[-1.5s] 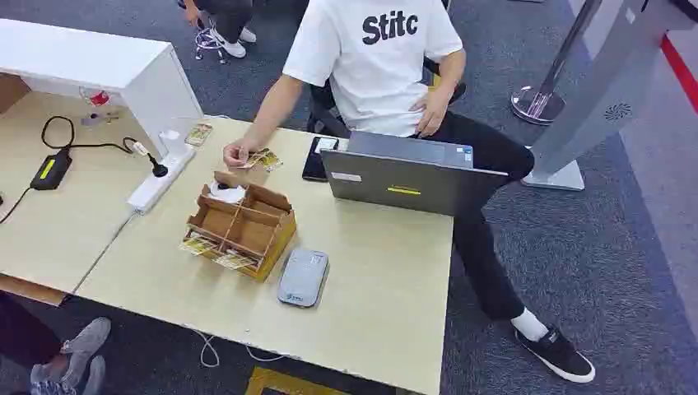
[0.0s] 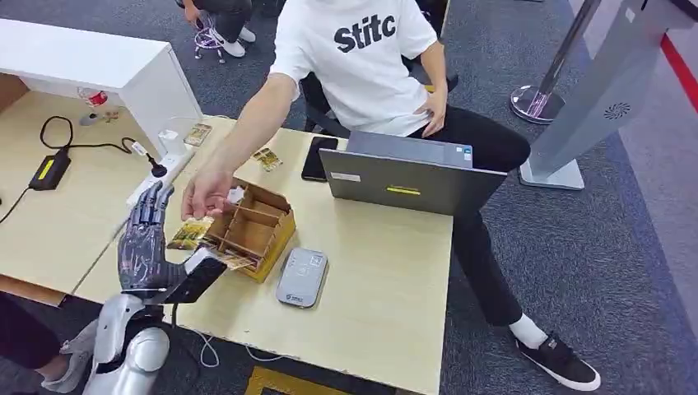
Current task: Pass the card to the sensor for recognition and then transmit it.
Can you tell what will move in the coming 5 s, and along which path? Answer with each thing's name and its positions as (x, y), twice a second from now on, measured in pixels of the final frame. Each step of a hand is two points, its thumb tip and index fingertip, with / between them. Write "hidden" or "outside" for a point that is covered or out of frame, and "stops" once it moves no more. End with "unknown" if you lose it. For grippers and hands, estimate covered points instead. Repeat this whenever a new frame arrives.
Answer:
yellow printed card: (191, 234) (212, 231) (243, 231) (294, 259) (302, 278) (248, 236) (183, 212) (200, 173) (216, 135) hidden hidden
robot hand: (200, 256)/(171, 187) (215, 239)/(208, 204) (239, 232)/(233, 222) (291, 262)/(297, 252) (301, 280)/(305, 270) (250, 239)/(251, 228) (176, 214)/(180, 205) (187, 236)/(178, 203) (197, 259)/(176, 202) (241, 268)/(239, 214) (247, 279)/(255, 225)
human hand on the left: (200, 216)/(205, 219) (220, 198)/(224, 202) (262, 148)/(251, 160) (270, 167)/(254, 178) (268, 165)/(256, 179) (270, 151)/(268, 164) (183, 203)/(193, 213) (200, 167)/(209, 176) (216, 131)/(226, 140) (271, 169)/(272, 181) (295, 186)/(292, 198)

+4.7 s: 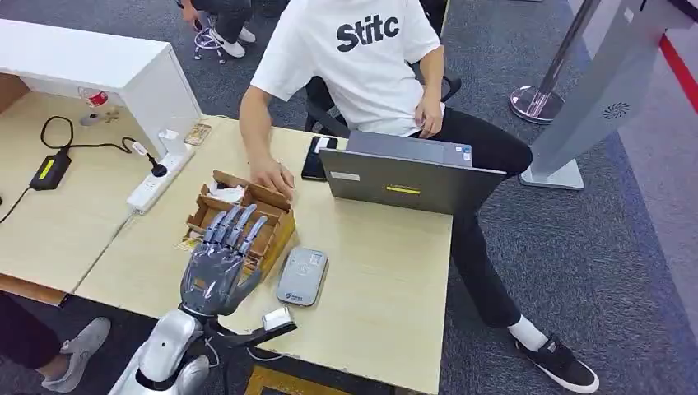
yellow printed card: hidden (233, 260) (233, 260) (233, 260) (233, 260) (232, 259) (221, 252) (202, 240) (168, 198) (206, 186) (262, 182)
robot hand: (258, 272)/(264, 218) (239, 284)/(249, 230) (234, 285)/(243, 232) (230, 288)/(237, 235) (227, 284)/(233, 246) (224, 271)/(227, 254) (214, 255)/(211, 242) (190, 244)/(193, 234) (163, 234)/(140, 201) (151, 248)/(105, 210) (144, 268)/(77, 231)
human hand on the left: (293, 184)/(290, 197) (296, 187)/(293, 199) (296, 187)/(294, 199) (269, 181)/(258, 191) (252, 178)/(234, 185) (252, 177)/(233, 185) (243, 165)/(218, 179) (205, 211)/(205, 222) (170, 192)/(166, 201) (210, 184)/(204, 194) (269, 184)/(263, 194)

